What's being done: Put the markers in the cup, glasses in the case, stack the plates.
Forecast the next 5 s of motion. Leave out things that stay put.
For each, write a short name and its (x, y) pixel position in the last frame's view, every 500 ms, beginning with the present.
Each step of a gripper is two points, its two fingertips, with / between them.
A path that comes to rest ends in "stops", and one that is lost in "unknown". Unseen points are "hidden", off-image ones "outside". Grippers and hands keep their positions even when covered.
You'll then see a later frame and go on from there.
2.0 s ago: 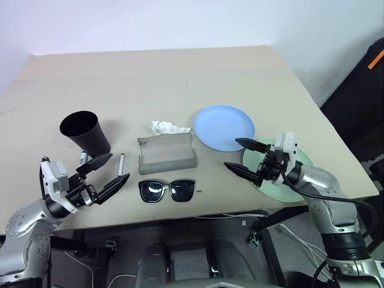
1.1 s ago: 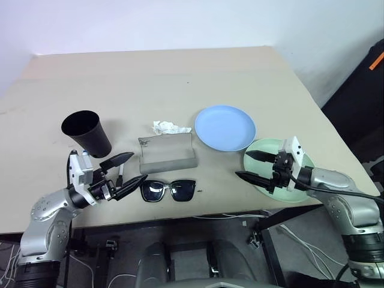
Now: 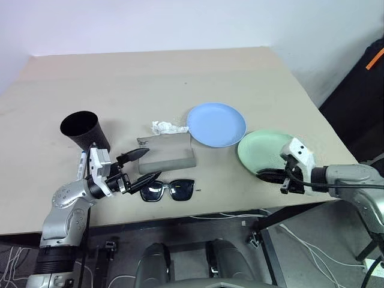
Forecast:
green plate: (272, 157) (278, 144) (240, 127) (220, 119) (218, 120) (216, 122) (215, 122) stops
crumpled white tissue: (169, 128) (169, 128) (169, 128) (169, 128) (169, 128) (169, 128) (166, 128) (164, 128) (161, 127) (162, 123) (169, 120)
left gripper: (149, 149)/(162, 172) (149, 145)/(161, 168) (147, 146)/(160, 168) (144, 146)/(158, 168) (141, 146)/(156, 167) (138, 146)/(155, 166) (136, 148)/(154, 169) (135, 149)/(153, 169) (134, 150)/(153, 171) (133, 149)/(151, 169) (131, 147)/(150, 167)
right gripper: (257, 172)/(256, 175) (266, 152)/(265, 156) (231, 139)/(229, 143) (208, 129)/(205, 134) (195, 118)/(189, 126) (183, 108)/(172, 119) (171, 116)/(161, 128) (169, 123)/(160, 134) (164, 125)/(161, 129) (174, 114)/(173, 116) (197, 98)/(195, 100)

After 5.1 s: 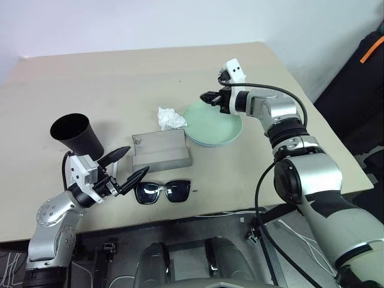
crumpled white tissue: (170, 119) (171, 119) (171, 119) (168, 117) (180, 114) (210, 117) (213, 122) stops
left gripper: (131, 146)/(149, 166) (130, 147)/(148, 167) (129, 148)/(148, 168) (130, 148)/(148, 168) (130, 148)/(148, 167) (130, 146)/(148, 166) (126, 147)/(144, 168) (108, 155)/(127, 175) (94, 162)/(115, 181) stops
right gripper: (202, 95)/(200, 97) (187, 106)/(179, 115) (178, 117)/(170, 127) (175, 114)/(173, 117) (187, 103)/(185, 106) (216, 108)/(212, 114) (214, 111)/(203, 130) (183, 140)/(179, 161) (163, 154)/(164, 178) (160, 161)/(162, 184) (159, 163)/(160, 186)

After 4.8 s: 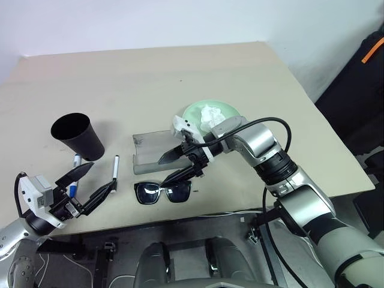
black sunglasses: (163, 191) (163, 191) (163, 191) (162, 183) (161, 176) (160, 158) (160, 146) (160, 155) stops
right gripper: (158, 163)/(160, 186) (159, 164)/(160, 187) (157, 177)/(157, 199) (158, 174)/(159, 187) (160, 171)/(160, 176) (159, 156)/(160, 158) (160, 145)/(161, 147) (160, 154)/(160, 156) (158, 147)/(158, 159) (154, 127)/(153, 142) (154, 111)/(152, 117)

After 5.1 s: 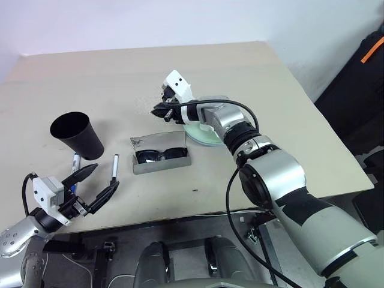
grey glasses case: (161, 153) (161, 155) (162, 159) (163, 160) (163, 160) (163, 160) (163, 160) (163, 160) (165, 160) stops
blue-capped marker: (75, 175) (75, 175) (75, 175) (75, 175) (76, 175) (71, 174) (63, 174) (50, 170) (12, 111) (32, 59) (60, 89)
left gripper: (98, 164)/(119, 181) (92, 167)/(114, 184) (81, 172)/(104, 188) (57, 170)/(85, 177) (48, 165)/(80, 163) (49, 170)/(75, 167) (52, 175)/(66, 173) (48, 175)/(53, 173) (14, 120)/(20, 118) (35, 74)/(44, 73) (61, 101)/(68, 99)
right gripper: (154, 107)/(151, 112) (165, 128)/(166, 131) (163, 144)/(163, 146) (163, 137)/(163, 141) (163, 140)/(162, 144) (167, 141)/(166, 145) (168, 143)/(168, 147) (169, 145)/(168, 149) (173, 147)/(170, 153) (176, 139)/(166, 156) (180, 139)/(170, 156)

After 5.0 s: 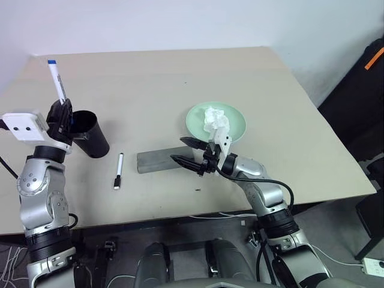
blue-capped marker: (60, 89) (65, 101) (73, 113) (82, 128) (84, 131) (84, 131) (84, 131) (84, 131) hidden (84, 131) (84, 131)
black-capped marker: (118, 172) (118, 172) (118, 172) (118, 172) (118, 172) (118, 172) (117, 171) (125, 137) (88, 64) (61, 80) (72, 103)
left gripper: (61, 101)/(68, 99) (64, 111)/(71, 110) (56, 105)/(76, 107) (45, 96)/(80, 104) (81, 148)/(116, 151) (101, 170)/(128, 170) (112, 172)/(118, 172) (121, 140)/(128, 141) (86, 71)/(94, 71) (59, 84)/(66, 84) (68, 104)/(76, 104)
right gripper: (180, 139)/(170, 156) (181, 137)/(171, 154) (181, 135)/(171, 151) (180, 131)/(170, 147) (179, 131)/(170, 148) (182, 131)/(172, 148) (184, 132)/(174, 148) stops

